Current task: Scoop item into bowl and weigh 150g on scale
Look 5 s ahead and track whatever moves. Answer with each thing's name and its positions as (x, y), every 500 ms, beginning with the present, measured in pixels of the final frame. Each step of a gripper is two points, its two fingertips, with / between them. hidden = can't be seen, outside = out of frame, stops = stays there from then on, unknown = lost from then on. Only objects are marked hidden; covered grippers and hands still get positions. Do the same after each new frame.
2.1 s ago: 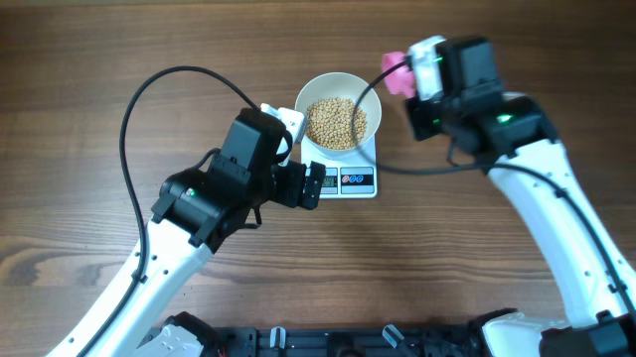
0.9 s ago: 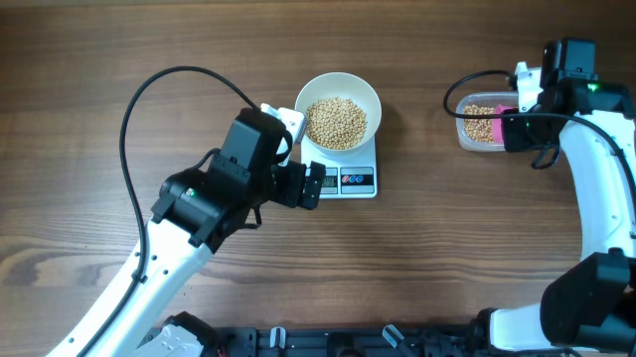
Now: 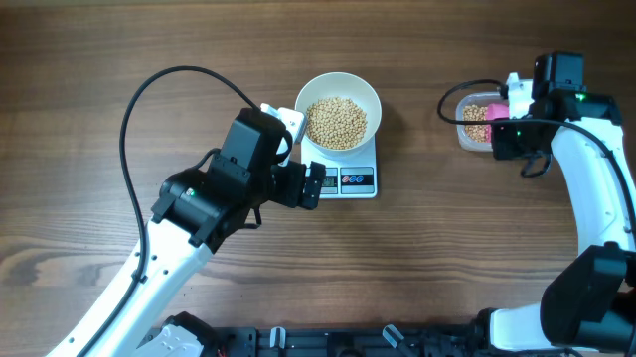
pink plastic scoop: (500, 123) (494, 124) (497, 122) (511, 115) (506, 99) (453, 84) (391, 100) (373, 104) (361, 98) (355, 94) (352, 92)
robot's right gripper: (505, 146)/(505, 146) (496, 146)/(497, 146) (508, 141)/(508, 141) (522, 142)/(523, 143) (534, 128)/(534, 129) (467, 115)/(467, 115) (410, 127)/(410, 127) (402, 127)/(403, 127) (388, 120)/(388, 120) (392, 118)/(392, 118) (388, 113)/(389, 112)

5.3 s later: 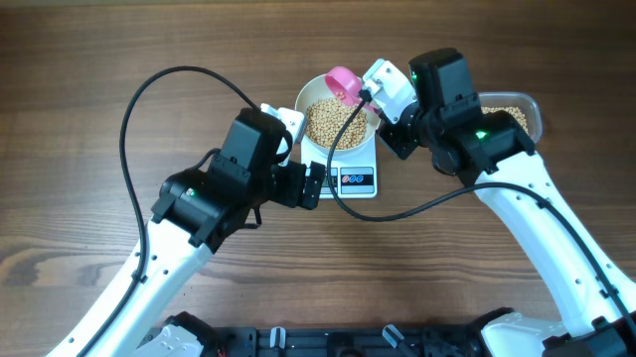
pink plastic scoop: (350, 90) (353, 90) (353, 94) (425, 90) (497, 85) (515, 86) (518, 88) (522, 91) (516, 100) (507, 111) (498, 123)
robot's right gripper: (384, 111)/(384, 111) (387, 109)/(388, 109) (383, 118)/(384, 118) (412, 110)/(412, 110) (519, 109)/(519, 109) (541, 114)/(542, 114) (544, 110)/(544, 110) (540, 113)/(541, 114) (539, 127)/(540, 127) (516, 137)/(516, 137) (512, 143)/(513, 143)

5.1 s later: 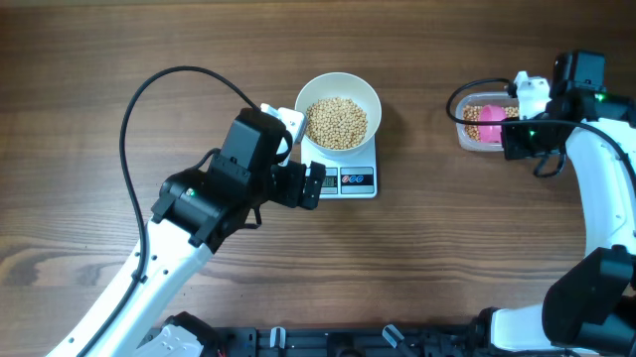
pink plastic scoop: (496, 125) (488, 127) (489, 125) (491, 121) (489, 113) (483, 101) (440, 88) (375, 94) (362, 85) stops
robot's right gripper: (510, 144)/(510, 144) (499, 145)/(500, 145) (499, 142)/(499, 142) (518, 143)/(518, 143) (524, 138)/(524, 138) (510, 125)/(510, 125) (466, 113)/(466, 113) (406, 120)/(406, 120) (390, 108)/(390, 108) stops

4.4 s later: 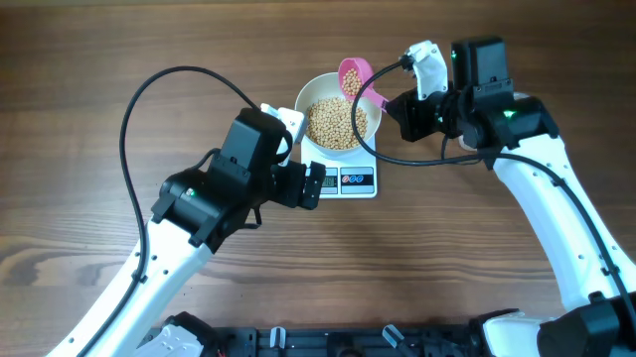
pink plastic scoop: (362, 83) (360, 82) (349, 87) (351, 89) (353, 88) (352, 89) (352, 91) (352, 92) (354, 94) (356, 95) (355, 86)

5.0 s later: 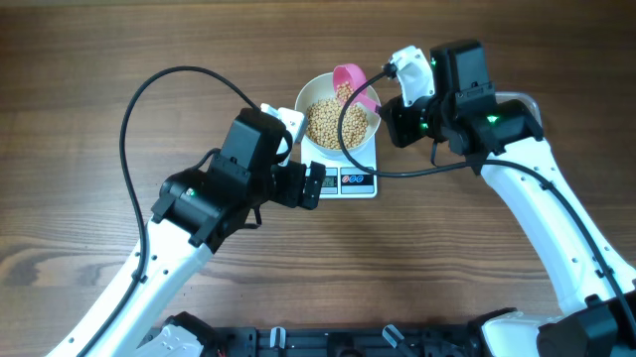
pink plastic scoop: (355, 86) (364, 79) (405, 63) (477, 71) (522, 100) (520, 103) (518, 106) (491, 101) (426, 85) (362, 68) (359, 82)
robot's right gripper: (384, 111)/(384, 111) (383, 105)/(383, 105) (421, 89)/(421, 89) (510, 98)/(510, 98) (546, 134)/(547, 134) (530, 132)/(531, 132) (529, 136)/(529, 136) (518, 130)/(518, 130) (445, 79)/(445, 78) (391, 97)/(392, 97) (372, 118)/(373, 117)

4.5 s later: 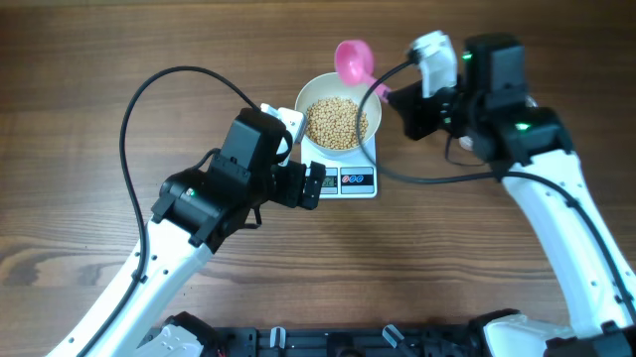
pink plastic scoop: (362, 68) (359, 82) (356, 96) (353, 109) (350, 113) (351, 104) (352, 98) (350, 98) (347, 95) (343, 91) (344, 86)
robot's right gripper: (391, 97)/(392, 97) (372, 118)/(373, 117) (378, 119)/(379, 119) (378, 127)/(378, 127) (372, 133)/(372, 133) (374, 121)/(375, 121) (378, 118)/(378, 117) (376, 118)/(377, 118) (371, 124)/(371, 123) (370, 111)/(370, 111) (371, 113)/(371, 113)

